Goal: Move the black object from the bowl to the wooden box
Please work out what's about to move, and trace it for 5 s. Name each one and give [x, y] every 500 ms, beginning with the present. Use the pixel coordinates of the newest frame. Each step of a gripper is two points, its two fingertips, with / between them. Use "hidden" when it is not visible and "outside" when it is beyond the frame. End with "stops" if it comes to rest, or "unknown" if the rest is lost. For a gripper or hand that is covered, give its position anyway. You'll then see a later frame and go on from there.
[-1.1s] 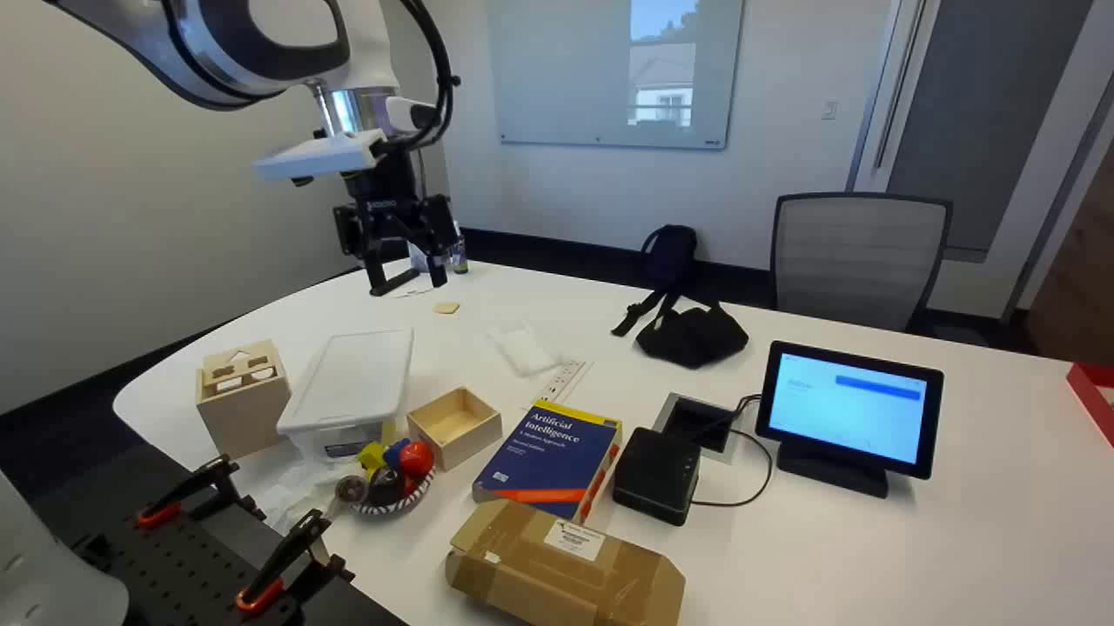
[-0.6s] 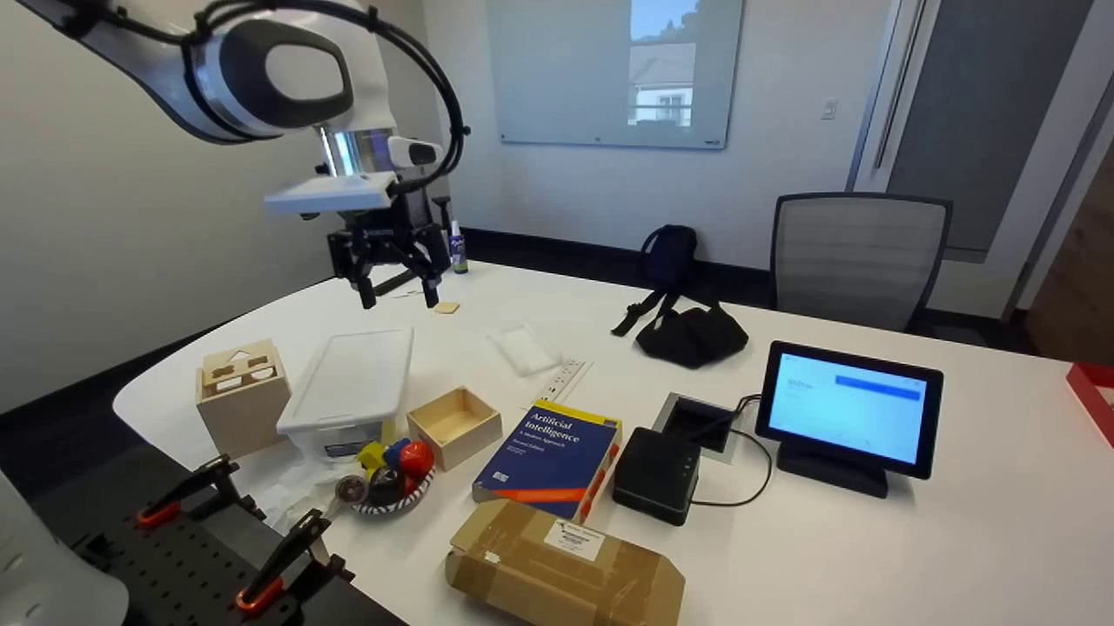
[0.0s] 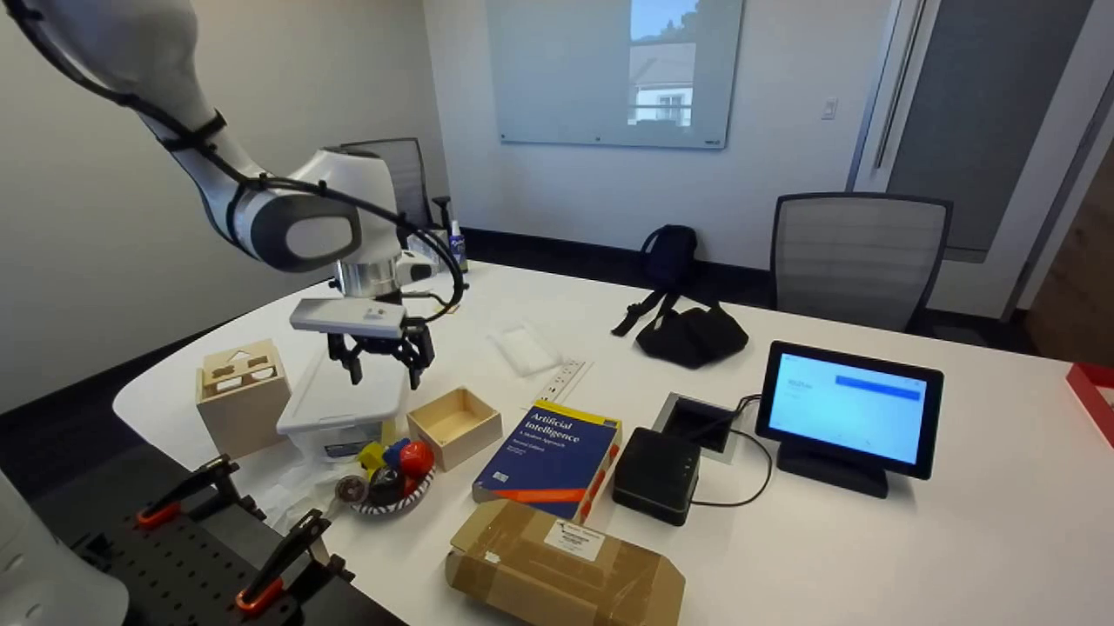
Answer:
small black rounded object: [385, 485] [385, 485] [385, 485] [385, 485] [383, 487] [378, 485] [372, 476] [405, 435] [447, 399] [461, 408] [473, 419]
gripper: [416, 384]/[362, 380] [407, 439]/[354, 430] [410, 473]/[357, 463] [407, 482]/[355, 472] [405, 484]/[366, 476] [396, 486]/[378, 483] [387, 473]/[370, 470] [413, 429]/[396, 428] [462, 391]/[447, 391] [471, 404]/[455, 402] [480, 409]/[441, 402]

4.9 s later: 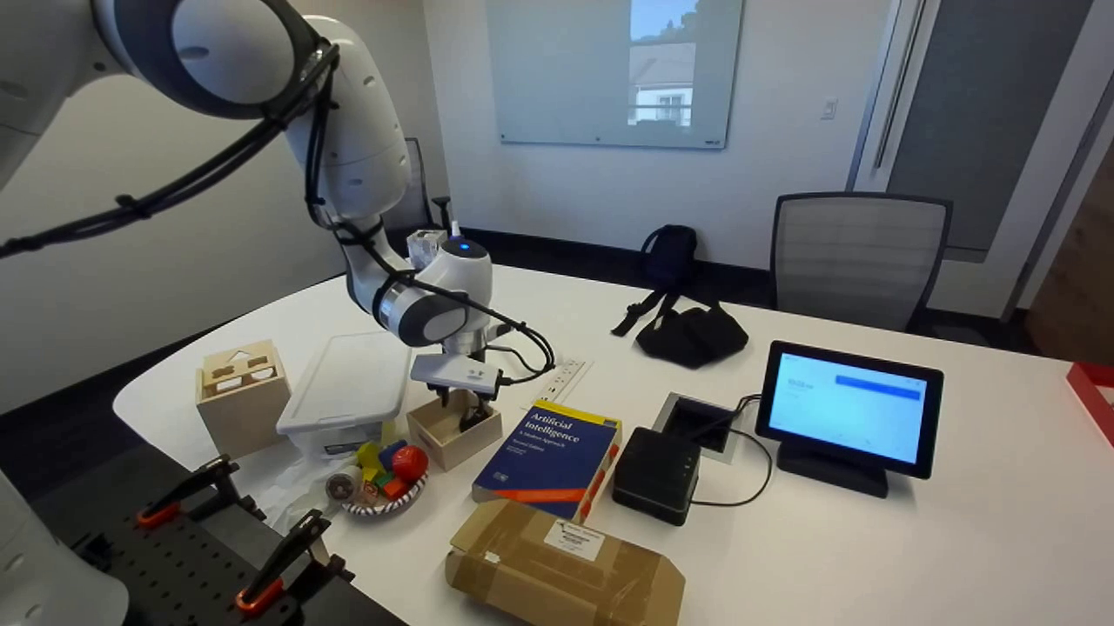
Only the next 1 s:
gripper: [481, 410]/[448, 405] [477, 410]/[433, 401] [459, 380]/[409, 380]

